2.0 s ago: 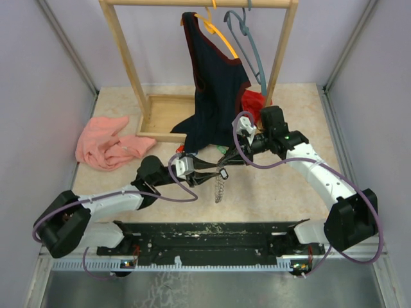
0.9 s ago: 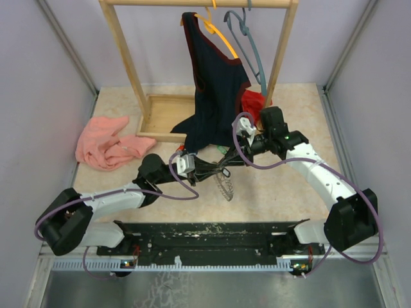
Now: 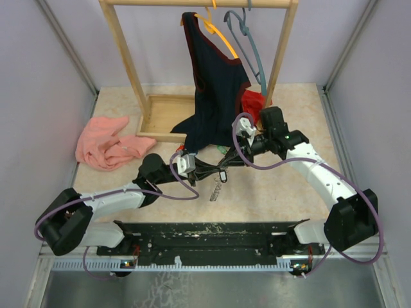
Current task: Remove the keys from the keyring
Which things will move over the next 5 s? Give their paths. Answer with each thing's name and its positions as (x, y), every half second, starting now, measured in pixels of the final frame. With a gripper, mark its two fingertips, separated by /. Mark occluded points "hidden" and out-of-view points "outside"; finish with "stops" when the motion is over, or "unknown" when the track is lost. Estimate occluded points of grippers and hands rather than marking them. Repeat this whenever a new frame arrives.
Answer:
large metal keyring disc with small rings: (218, 182) (219, 179) (217, 176) (211, 178) (214, 177) (212, 177) (208, 176) (208, 178) stops
key with black tag: (223, 175) (221, 172) (219, 170) (216, 171) hidden hidden hidden hidden hidden (256, 160) hidden
robot's left gripper: (221, 169)/(221, 169) (217, 166)/(217, 166) (213, 162)/(213, 162) (213, 161)/(213, 161) (211, 160)/(211, 160) (210, 161)/(210, 161) (208, 160)/(208, 160) (205, 159)/(205, 159) (192, 162)/(196, 164) (181, 164)/(189, 168) (181, 170)/(191, 176)
robot's right gripper: (218, 165)/(218, 165) (221, 162)/(221, 161) (223, 165)/(223, 164) (220, 168)/(220, 167) (217, 166)/(217, 165) (214, 168)/(214, 167) (211, 170)/(210, 170) (214, 169)/(214, 168) (229, 160)/(229, 159) (244, 154)/(244, 153) (245, 156)/(249, 147)

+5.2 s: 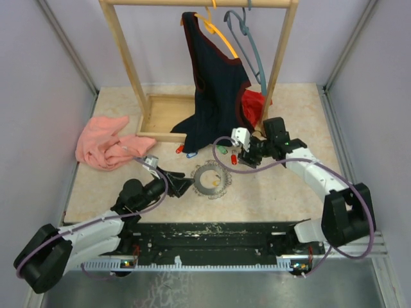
large metal keyring disc with small rings: (211, 180) (211, 180) (211, 180) (211, 180) (211, 180) (211, 180) (211, 180) (209, 180) (206, 180) (204, 180) (202, 180)
key with yellow tag: (216, 182) (216, 182) (216, 182) (216, 182) (216, 182) (216, 182) (216, 182) (217, 187) (218, 191) hidden hidden
robot's left gripper: (185, 174)/(194, 179) (196, 181)/(204, 187) (192, 177)/(204, 191) (200, 179)/(208, 198) (202, 182)/(209, 201) (201, 181)/(208, 200) (201, 181)/(208, 200) (201, 181)/(209, 200) (202, 179)/(210, 200) (205, 178)/(214, 197) (204, 181)/(214, 197)
robot's right gripper: (239, 162)/(241, 149) (233, 181)/(231, 163) (233, 179)/(232, 160) (232, 181)/(233, 165) (227, 184)/(232, 176) (229, 181)/(230, 179) (229, 181)/(230, 180) (228, 182)/(228, 181) (218, 177)/(218, 177) (213, 175)/(213, 175) (211, 175)/(211, 174)

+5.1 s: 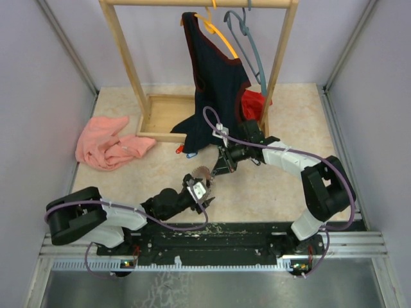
large metal keyring disc with small rings: (202, 180) (202, 178) (202, 177) (204, 178) (206, 176) (208, 173) (211, 167) (213, 163) (212, 162) (211, 161) (209, 161)
robot's left gripper: (204, 180)/(214, 197) (197, 178)/(210, 192) (199, 178)/(205, 183) (201, 182)/(202, 183) (202, 185)/(203, 186) (208, 174)/(209, 175) (211, 169)/(212, 170) (214, 168)/(215, 169) (211, 166)/(212, 167) stops
robot's right gripper: (211, 175)/(211, 174) (210, 173)/(210, 173) (209, 172)/(209, 172) (208, 175)/(209, 173) (217, 172)/(218, 160) (218, 189)/(214, 173) (214, 184)/(211, 169) (212, 178)/(211, 171) (211, 176)/(211, 174) stops

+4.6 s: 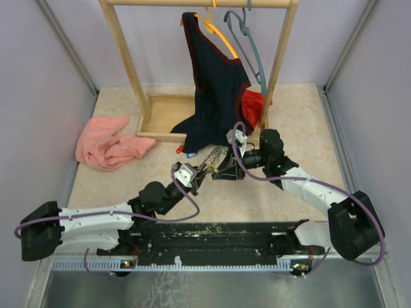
large metal keyring disc with small rings: (210, 161) (209, 162) (209, 163) (214, 171) (216, 178) (216, 178) (220, 180) (221, 182) (223, 185) (223, 187) (220, 187)
robot's left gripper: (208, 166)/(210, 167) (208, 166)/(209, 167) (206, 167)/(207, 168) (209, 172)/(211, 175) (205, 177)/(211, 187) (199, 169)/(204, 181) (207, 165)/(212, 183) (214, 164)/(218, 175) (221, 165)/(223, 174) (224, 168)/(225, 173) (225, 172)/(225, 172)
robot's right gripper: (212, 177)/(211, 175) (211, 175)/(211, 175) (216, 165)/(216, 164) (223, 166)/(223, 165) (225, 170)/(225, 169) (228, 169)/(228, 169) (233, 169)/(233, 169) (230, 172)/(230, 171) stops

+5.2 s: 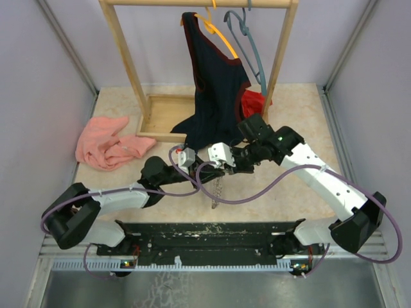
robot's left gripper: (224, 172)/(224, 172) (220, 170)/(220, 170) (215, 165)/(215, 165) (216, 166)/(216, 166) (217, 167)/(217, 167) (216, 166)/(216, 166) (214, 162)/(215, 168) (212, 156)/(215, 173) (220, 161)/(221, 172) (224, 165)/(224, 172) (226, 169)/(226, 172)
robot's right gripper: (229, 172)/(229, 172) (228, 171)/(226, 161) (228, 173)/(226, 158) (222, 168)/(220, 158) (220, 167)/(219, 159) (219, 167)/(219, 166) (220, 165)/(220, 164) (223, 163)/(223, 163) (226, 168)/(226, 167) stops

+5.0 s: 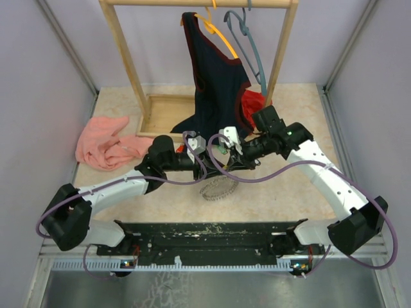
large metal keyring disc with small rings: (219, 186) (221, 184) (214, 187) (214, 182) (220, 187) (219, 187) (216, 186) (219, 189) (221, 189) (216, 189) (210, 189)
key with yellow tag: (225, 167) (225, 168) (219, 169) (215, 161) (218, 163) (219, 162) (220, 163) (219, 167) (217, 176) (212, 176) (207, 174)
robot's left gripper: (226, 169)/(226, 173) (227, 173)/(227, 173) (220, 173)/(220, 173) (218, 165)/(218, 165) (222, 167)/(222, 167) (223, 166)/(223, 166) (224, 167)/(224, 167) (222, 170)/(222, 170) (220, 181)/(220, 181) (216, 181)/(216, 181) (210, 175)/(210, 175)
robot's right gripper: (226, 169)/(226, 169) (226, 171)/(226, 168) (231, 170)/(230, 157) (227, 176)/(224, 165) (222, 171)/(220, 163) (220, 172)/(219, 167) (219, 176)/(219, 175) (220, 177)/(220, 177) (220, 177)/(219, 176) (216, 176)/(216, 176) (214, 174)/(214, 174)

